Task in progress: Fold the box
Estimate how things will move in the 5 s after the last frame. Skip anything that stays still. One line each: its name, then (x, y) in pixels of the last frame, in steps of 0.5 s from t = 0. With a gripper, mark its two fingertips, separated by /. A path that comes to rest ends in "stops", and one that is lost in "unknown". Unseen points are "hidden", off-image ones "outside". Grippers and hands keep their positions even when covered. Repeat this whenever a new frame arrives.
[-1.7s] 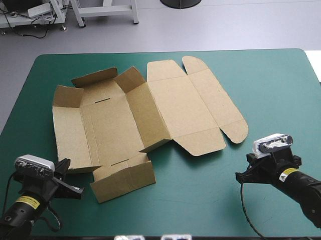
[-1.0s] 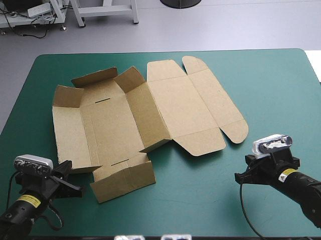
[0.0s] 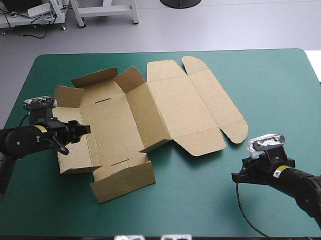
brown cardboard box: (144, 123) (144, 123) (144, 123) (144, 123) (145, 123) (145, 123) (148, 122) (154, 126) (163, 134) (166, 145) (164, 155)
left gripper: (76, 122)/(80, 137) (69, 128)/(70, 141) (64, 135)/(63, 147) (73, 145)/(66, 154) (79, 143)/(74, 152) (80, 144)/(78, 147) (78, 143)/(77, 146) (81, 135)/(80, 138) (88, 125)/(86, 127) (94, 118)/(92, 118) (102, 114)/(100, 113)
right gripper: (243, 162)/(245, 159) (242, 162)/(244, 159) (241, 163)/(243, 160) (241, 163)/(243, 160) (241, 163)/(243, 160) (241, 162)/(243, 159) (241, 162)/(243, 159) (241, 165)/(243, 162) (241, 168)/(243, 165) stops

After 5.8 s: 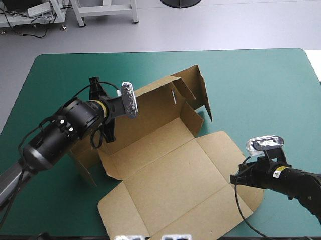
brown cardboard box: (169, 159) (155, 158) (154, 160) (154, 160) stops
right gripper: (239, 167)/(241, 164) (231, 147)/(233, 144) (227, 126)/(229, 123) (221, 85)/(223, 82) (205, 72)/(207, 69) (198, 80)/(201, 78) (199, 96)/(202, 94) (202, 107)/(204, 104) (195, 115)/(197, 112) (188, 123)/(189, 121) (183, 129)/(184, 126)

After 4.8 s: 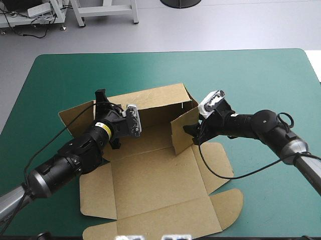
brown cardboard box: (151, 161) (151, 161) (150, 161) (146, 161) (142, 163) (141, 165) (149, 165) (162, 165) (175, 165) (185, 167) (181, 168)
left gripper: (126, 111)/(125, 109) (126, 111)/(125, 109) (125, 110)/(124, 108) (121, 109)/(120, 107) (121, 116)/(119, 106) (121, 133)/(117, 115) (90, 107)/(90, 101) (60, 89)/(62, 92) (43, 97)/(44, 99) (34, 100)/(35, 103) (38, 99)/(39, 102)
right gripper: (183, 129)/(185, 126) (178, 127)/(179, 124) (174, 122)/(175, 119) (173, 118)/(181, 113) (173, 118)/(182, 113) (174, 118)/(179, 115) (187, 116)/(191, 114) (203, 114)/(206, 112) (217, 113)/(221, 112) (219, 111)/(223, 110) (213, 115)/(221, 113)

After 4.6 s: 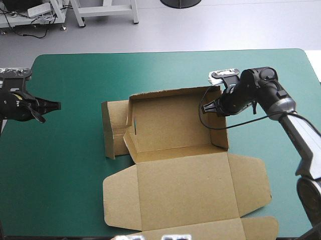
brown cardboard box: (186, 167) (180, 168) (180, 166) (180, 166) (180, 166) (180, 165) (188, 142) (196, 119) (199, 110) (203, 113) (207, 117)
left gripper: (35, 100)/(36, 103) (39, 99)/(40, 101) (41, 98)/(42, 100) (42, 97)/(43, 100) (46, 97)/(47, 99) (48, 97)/(49, 100) (77, 91)/(78, 93) (107, 84)/(107, 87) (120, 77)/(120, 80) (127, 75)/(127, 78) (133, 75)/(133, 79)
right gripper: (216, 111)/(220, 110) (211, 115)/(221, 113) (208, 106)/(218, 104) (210, 119)/(222, 116) (209, 124)/(224, 120) (217, 122)/(221, 120) (232, 97)/(236, 96) (247, 73)/(251, 71) (252, 64)/(256, 63) (251, 66)/(255, 64) (250, 68)/(253, 66)

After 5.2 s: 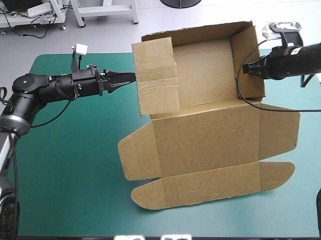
brown cardboard box: (208, 118) (208, 119) (204, 120) (188, 125) (167, 133) (162, 141) (148, 156) (151, 163) (158, 164) stops
left gripper: (135, 75)/(135, 79) (138, 78)/(138, 83) (151, 77)/(151, 81) (145, 77)/(144, 82) (116, 74)/(115, 78) (109, 80)/(108, 82) (103, 92)/(100, 92) (110, 105)/(107, 105) (117, 110)/(113, 110) (119, 113)/(113, 112) (123, 115)/(109, 110)
right gripper: (249, 68)/(253, 67) (249, 68)/(253, 67) (244, 70)/(248, 69) (226, 74)/(230, 72) (204, 82)/(207, 80) (202, 90)/(206, 88) (191, 106)/(194, 105) (190, 117)/(194, 115) (194, 115)/(197, 114) (193, 116)/(199, 115) (190, 117)/(204, 113)

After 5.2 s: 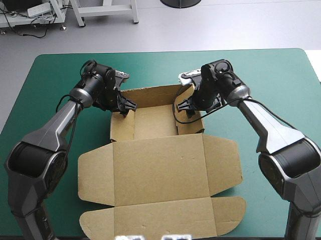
brown cardboard box: (160, 164) (160, 164) (160, 164) (160, 164) (160, 164) (160, 164) (170, 163) (204, 150) (237, 137) (249, 136) (260, 135)
left gripper: (125, 116)/(108, 109) (105, 121)/(102, 119) (86, 125)/(96, 129) (82, 136)/(86, 137) (84, 140)/(88, 142) (85, 142)/(89, 144) (86, 143)/(89, 144) (86, 143)/(89, 145) (86, 143)/(89, 145) stops
right gripper: (190, 117)/(206, 112) (200, 117)/(212, 114) (209, 117)/(217, 115) (199, 106)/(210, 108) (194, 110)/(208, 108) (190, 119)/(204, 115) (197, 116)/(204, 114) (235, 108)/(239, 107) (276, 105)/(281, 104) (293, 110)/(300, 111) (309, 116)/(319, 118)

